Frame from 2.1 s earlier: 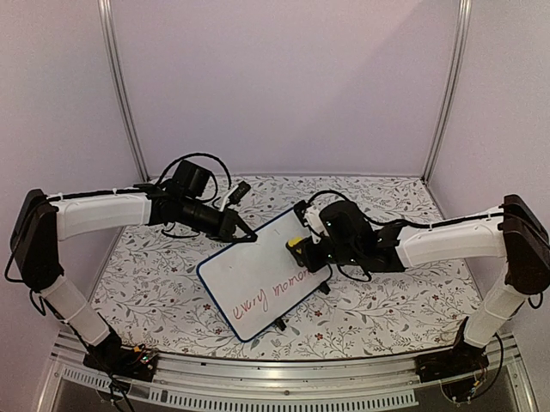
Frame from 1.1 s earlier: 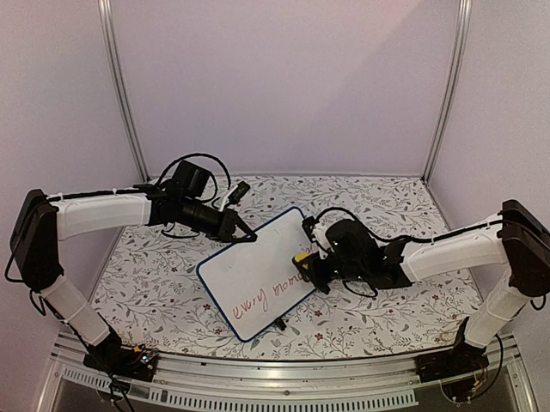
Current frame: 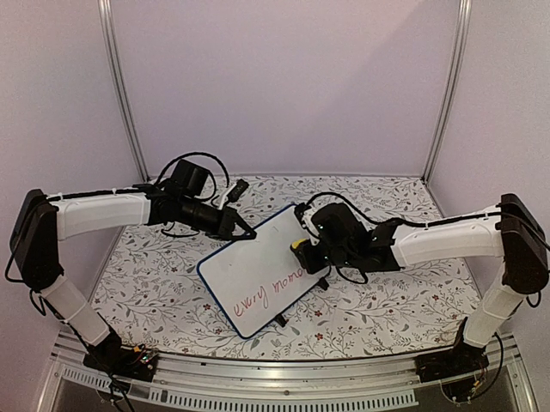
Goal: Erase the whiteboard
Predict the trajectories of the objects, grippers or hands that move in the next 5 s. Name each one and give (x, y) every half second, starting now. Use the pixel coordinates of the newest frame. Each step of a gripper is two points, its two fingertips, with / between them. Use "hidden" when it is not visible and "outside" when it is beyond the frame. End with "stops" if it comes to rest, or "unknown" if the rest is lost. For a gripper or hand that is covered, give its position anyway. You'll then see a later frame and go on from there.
yellow and black eraser: (302, 251) (304, 250) (306, 249) (307, 251) (308, 255) (309, 260) (311, 263) (311, 266) (313, 268) (317, 256) (316, 229)
robot's right gripper: (297, 251)/(304, 248) (300, 239)/(307, 236) (301, 248)/(308, 245) (301, 253)/(308, 250) (302, 259)/(309, 256) (303, 263)/(310, 260) (305, 267)/(312, 264) (306, 268)/(313, 265) (308, 270)/(315, 267) (312, 260)/(319, 256) (309, 229)/(316, 226)

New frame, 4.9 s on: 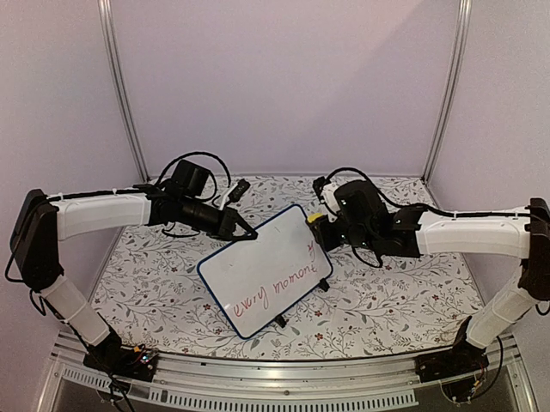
yellow and black eraser: (318, 226) (312, 237) (309, 243) (310, 247) (312, 251) (314, 255) (315, 258) (317, 262) (320, 266) (322, 269) (327, 247)
robot's right gripper: (312, 226)/(319, 223) (306, 241)/(313, 237) (305, 246)/(312, 243) (305, 249)/(312, 246) (307, 253)/(314, 250) (309, 257)/(316, 254) (311, 259)/(317, 257) (314, 264)/(320, 261) (316, 266)/(322, 264) (317, 269)/(324, 266) (322, 256)/(329, 252)

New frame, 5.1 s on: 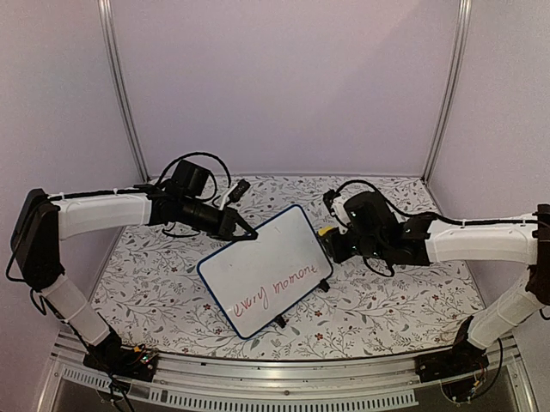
blue-framed whiteboard: (267, 269) (266, 269) (266, 269) (266, 269) (266, 269) (266, 269) (266, 269) (266, 267) (266, 263) (271, 257) (273, 255)
yellow and black eraser: (328, 239) (320, 236) (317, 243) (320, 250) (326, 257) (327, 249) (324, 250) (327, 249) (335, 252) (342, 252) (343, 253)
robot's left gripper: (255, 236)/(256, 236) (255, 236)/(256, 236) (254, 236)/(254, 236) (254, 236)/(254, 236) (254, 236)/(255, 236) (252, 235)/(257, 235) (250, 233)/(256, 233) (252, 235)/(255, 235) (254, 232)/(255, 232) (260, 222)/(261, 222) (261, 219)/(267, 218)
robot's right gripper: (323, 239)/(330, 236) (314, 242)/(321, 239) (312, 244)/(319, 240) (316, 252)/(323, 249) (323, 259)/(330, 256) (323, 249)/(329, 246) (317, 250)/(324, 247) (319, 249)/(326, 245) (328, 251)/(335, 248) (336, 253)/(343, 250) (337, 253)/(344, 250)

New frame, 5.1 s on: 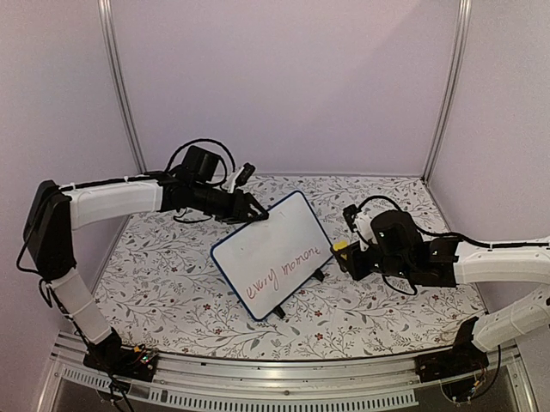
yellow and black eraser: (343, 253) (321, 257) (280, 264) (265, 279) (254, 284) (251, 289) (253, 294) (256, 299) (259, 303) (262, 307) (270, 300)
robot's left gripper: (259, 218)/(267, 217) (226, 226)/(237, 226) (225, 244)/(227, 244) stops
robot's right gripper: (337, 254)/(343, 251) (315, 258)/(321, 255) (274, 266)/(281, 261) (260, 281)/(266, 275) (245, 288)/(251, 282) (246, 291)/(252, 285) (250, 296)/(256, 289) (251, 300)/(258, 294) (255, 304)/(261, 298) (259, 309)/(265, 303) (266, 301)/(273, 295)

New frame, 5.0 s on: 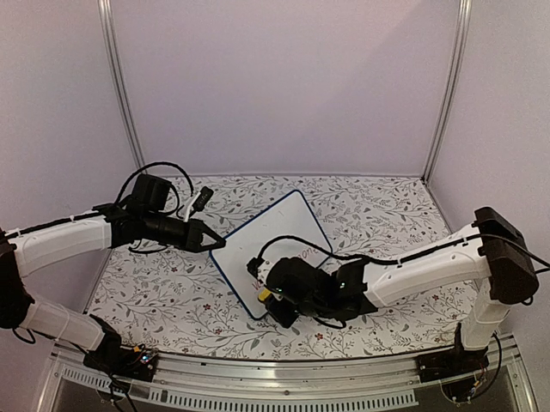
yellow and black eraser: (270, 300) (259, 285) (258, 281) (260, 287) (264, 294) (270, 297) (273, 284) (265, 269) (268, 276) (274, 286) (278, 289)
robot's right gripper: (266, 301)/(273, 295) (253, 281)/(259, 274) (254, 283)/(260, 277) (256, 290)/(262, 284) (262, 297)/(268, 291) (268, 303)/(274, 297) (271, 287)/(277, 282) (263, 273)/(269, 267) (264, 280)/(271, 275) (272, 290)/(278, 285) (277, 295)/(284, 291)

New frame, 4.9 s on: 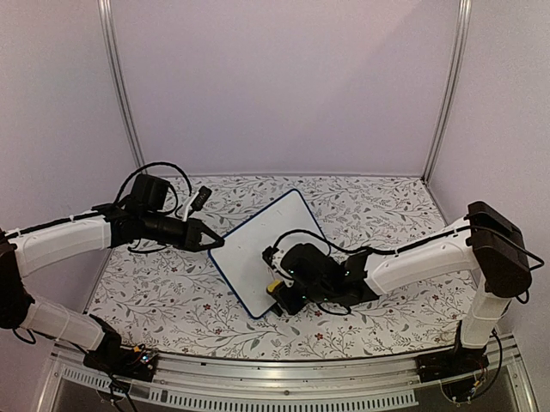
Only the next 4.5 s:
yellow and black eraser: (278, 292) (280, 280) (274, 260) (273, 264) (277, 276) (282, 291) (288, 299) (287, 265) (286, 256) (287, 261)
robot's right gripper: (275, 294)/(281, 289) (275, 281)/(282, 276) (270, 265)/(276, 261) (269, 269)/(276, 265) (271, 281)/(278, 278) (278, 295)/(284, 290) (286, 302)/(292, 297) (284, 266)/(291, 262) (281, 256)/(288, 252) (281, 264)/(288, 261)

